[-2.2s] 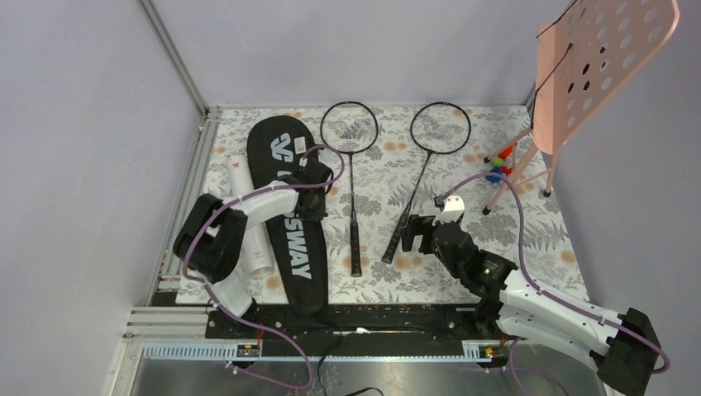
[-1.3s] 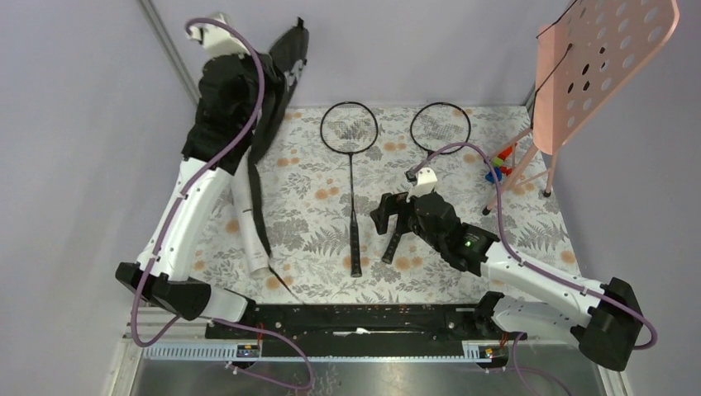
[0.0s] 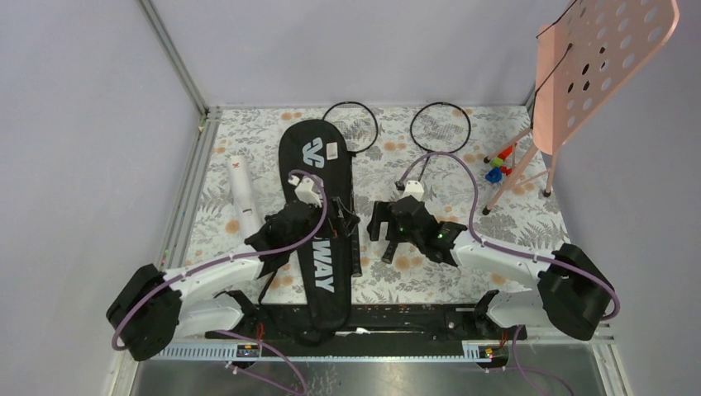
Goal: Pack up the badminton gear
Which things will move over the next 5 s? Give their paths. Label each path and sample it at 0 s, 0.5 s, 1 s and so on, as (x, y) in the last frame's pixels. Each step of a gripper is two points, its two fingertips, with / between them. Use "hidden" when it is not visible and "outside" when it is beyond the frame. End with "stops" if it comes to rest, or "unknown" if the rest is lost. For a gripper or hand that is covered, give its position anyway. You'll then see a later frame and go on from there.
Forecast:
black Crossway racket bag: (320, 216) (320, 216) (320, 216) (319, 216) (317, 216) (318, 216) (332, 216) (342, 217) stops
robot's left gripper: (333, 217)/(358, 217) (300, 235)/(322, 227) (300, 236)/(317, 229) (301, 236)/(317, 229) (303, 235)/(319, 228) (306, 236)/(322, 228) (304, 201)/(327, 192) (314, 182)/(342, 174) (323, 187)/(343, 182) (332, 186)/(332, 185) (326, 188)/(326, 188)
robot's right gripper: (368, 227)/(396, 226) (332, 227)/(354, 226) (326, 223)/(351, 226) (322, 222)/(346, 225) (315, 221)/(334, 223) (330, 223)/(330, 223) (343, 212)/(343, 212) (352, 216)/(352, 216) (347, 221)/(347, 221) (347, 220)/(347, 220) (343, 217)/(370, 199)

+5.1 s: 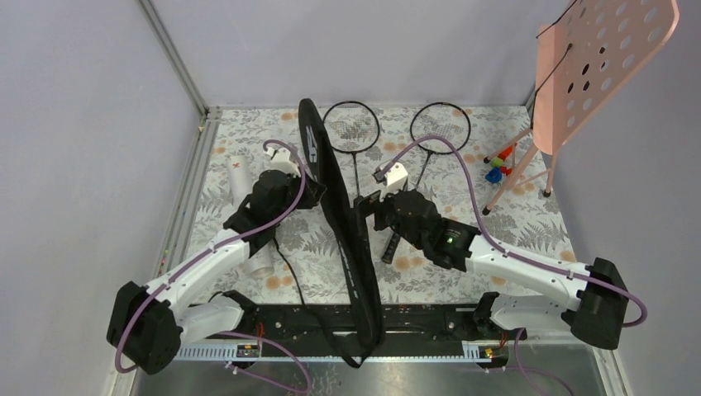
black Crossway racket bag: (343, 219) (338, 216) (345, 218) (352, 216) (351, 209) (344, 212) (336, 217) (329, 206) (315, 203) (313, 199) (309, 199)
robot's left gripper: (324, 186)/(325, 186) (321, 184)/(322, 184) (321, 186)/(323, 186) (316, 190)/(342, 189) (327, 213)/(354, 213) (302, 230)/(331, 229) (313, 213)/(322, 212) (287, 193)/(288, 193) (273, 182)/(274, 182) (286, 170)/(287, 170) (282, 172)/(283, 171)
robot's right gripper: (348, 210)/(376, 194) (338, 208)/(364, 197) (350, 205)/(350, 205) (346, 193)/(346, 193) (351, 187)/(351, 187) (353, 189)/(353, 189) (346, 197)/(346, 197) (360, 191)/(360, 191) (363, 190)/(367, 189) (346, 192)/(370, 185) (347, 195)/(370, 193)

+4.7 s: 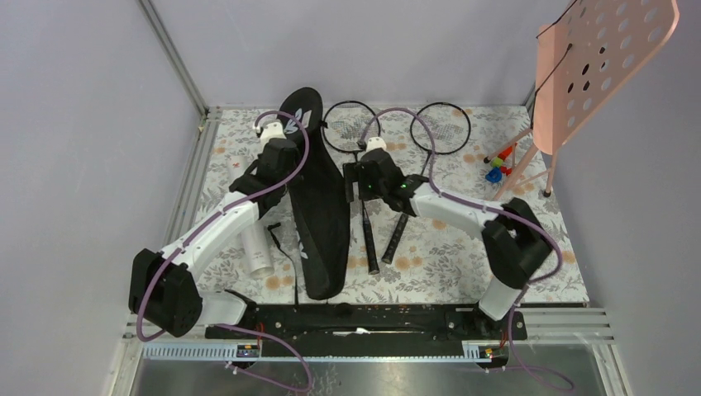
black Crossway racket bag: (315, 197) (306, 200) (307, 200) (307, 196) (309, 184) (314, 178) (320, 188) (330, 197) (328, 191) (335, 195) (349, 208)
black badminton racket: (360, 185) (360, 185) (358, 185) (365, 179) (386, 192) (384, 216) (358, 205) (339, 194) (335, 189) hidden hidden
robot's left gripper: (288, 168)/(289, 168) (282, 173)/(283, 173) (286, 172)/(287, 172) (291, 173)/(292, 173) (296, 162)/(297, 161) (307, 156)/(308, 156) (324, 168)/(325, 167) (339, 188)/(340, 187) stops
robot's right gripper: (345, 190)/(371, 185) (349, 197)/(368, 195) (360, 200)/(362, 200) (368, 194)/(368, 194) (396, 211)/(396, 211) (396, 247)/(396, 247) (375, 236)/(375, 236) (346, 210)/(346, 210) (344, 207)/(344, 207) (336, 213)/(348, 208) (361, 208)/(389, 199)

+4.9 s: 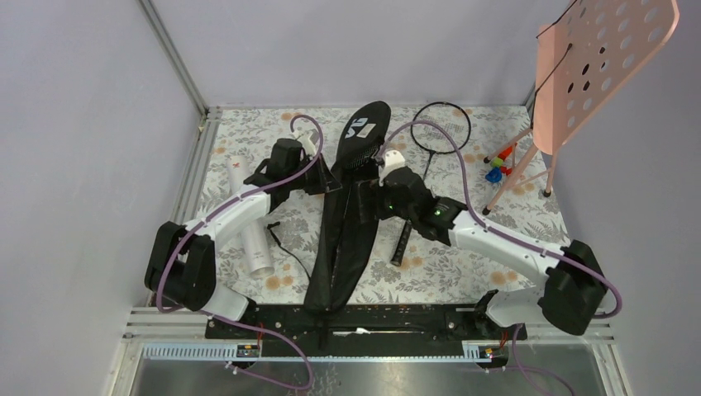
black Crossway racket bag: (349, 208) (346, 207) (343, 206) (343, 203) (345, 202) (346, 201) (347, 201) (345, 196) (340, 187) (336, 180) (335, 180)
black badminton racket: (423, 182) (423, 182) (423, 182) (423, 182) (423, 182) (423, 182) (423, 182) (419, 189) (413, 203) (402, 214) (389, 215)
robot's left gripper: (341, 185)/(342, 185) (344, 186)/(345, 185) (314, 187)/(315, 187) (304, 188)/(305, 188) (313, 185)/(313, 185) (320, 185)/(321, 185) (322, 184)/(322, 184) (320, 181)/(321, 181) (313, 168)/(314, 168) (331, 161)/(331, 161) (328, 158)/(329, 158)
robot's right gripper: (354, 207)/(382, 197) (365, 214)/(392, 211) (376, 203)/(376, 203) (370, 190)/(374, 189) (384, 189)/(413, 187) (403, 195)/(431, 201) (413, 199)/(421, 201) (430, 201)/(430, 201) (430, 200)/(430, 200) (411, 238)/(411, 238) (401, 237)/(401, 237)

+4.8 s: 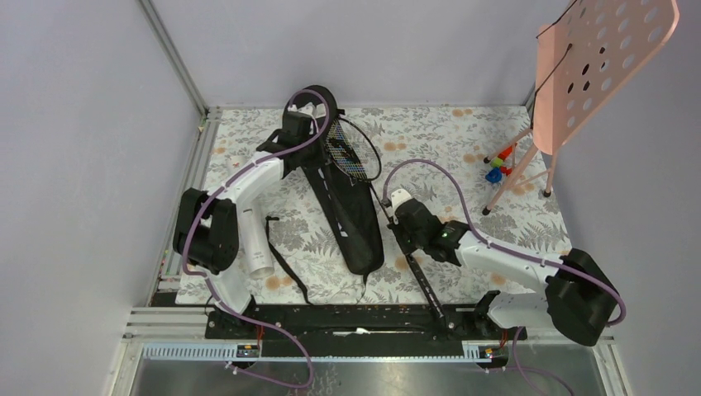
black Crossway racket bag: (336, 180) (331, 180) (326, 183) (324, 189) (338, 195) (340, 199) (348, 205) stops
black badminton racket: (391, 219) (383, 206) (372, 212) (357, 212) (347, 199) (348, 202) (352, 205) (351, 205) stops
robot's left gripper: (330, 160)/(331, 160) (321, 159)/(322, 159) (324, 161)/(324, 161) (330, 171)/(330, 171) (349, 186)/(350, 186) (349, 187)/(350, 187) (342, 189)/(342, 188) (333, 191)/(333, 191) (332, 189)/(332, 189) (334, 188)/(334, 188) (339, 192)/(340, 192)
robot's right gripper: (399, 239)/(399, 239) (404, 231)/(404, 231) (396, 232)/(396, 232) (374, 234)/(374, 234) (354, 207)/(354, 207) (345, 214)/(347, 213) (342, 218)/(347, 216) (343, 219)/(349, 217) (346, 227)/(365, 216) (367, 231)/(393, 220) (361, 230)/(385, 220)

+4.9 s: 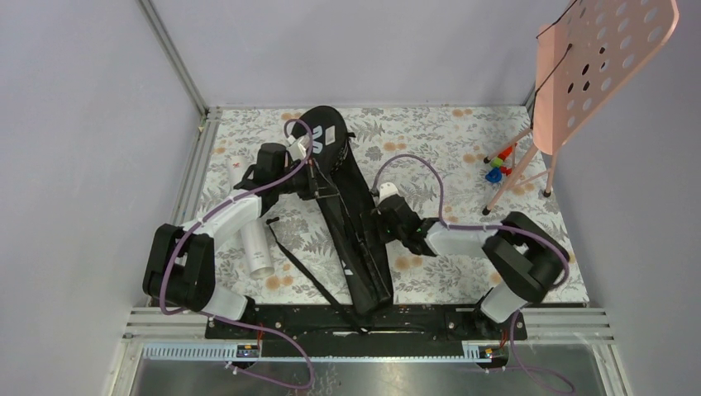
black Crossway racket bag: (344, 207) (349, 209) (354, 211) (359, 213) (357, 213) (354, 215) (349, 220) (347, 219) stops
robot's left gripper: (339, 191)/(339, 191) (338, 196)/(339, 196) (328, 211)/(337, 210) (325, 255)/(340, 258) (324, 259)/(325, 260) (329, 251)/(329, 251) (338, 260)/(338, 260) (341, 261)/(341, 261) (347, 263)/(348, 264) (348, 252)/(349, 252) (348, 253)/(349, 253)
robot's right gripper: (364, 234)/(389, 224) (365, 217)/(365, 217) (373, 208)/(373, 208) (375, 211)/(375, 211) (380, 210)/(380, 210) (377, 212)/(392, 206) (351, 246)/(367, 241) (344, 260)/(345, 260) (332, 240)/(333, 240) (363, 227)/(390, 223) (365, 184)/(389, 191)

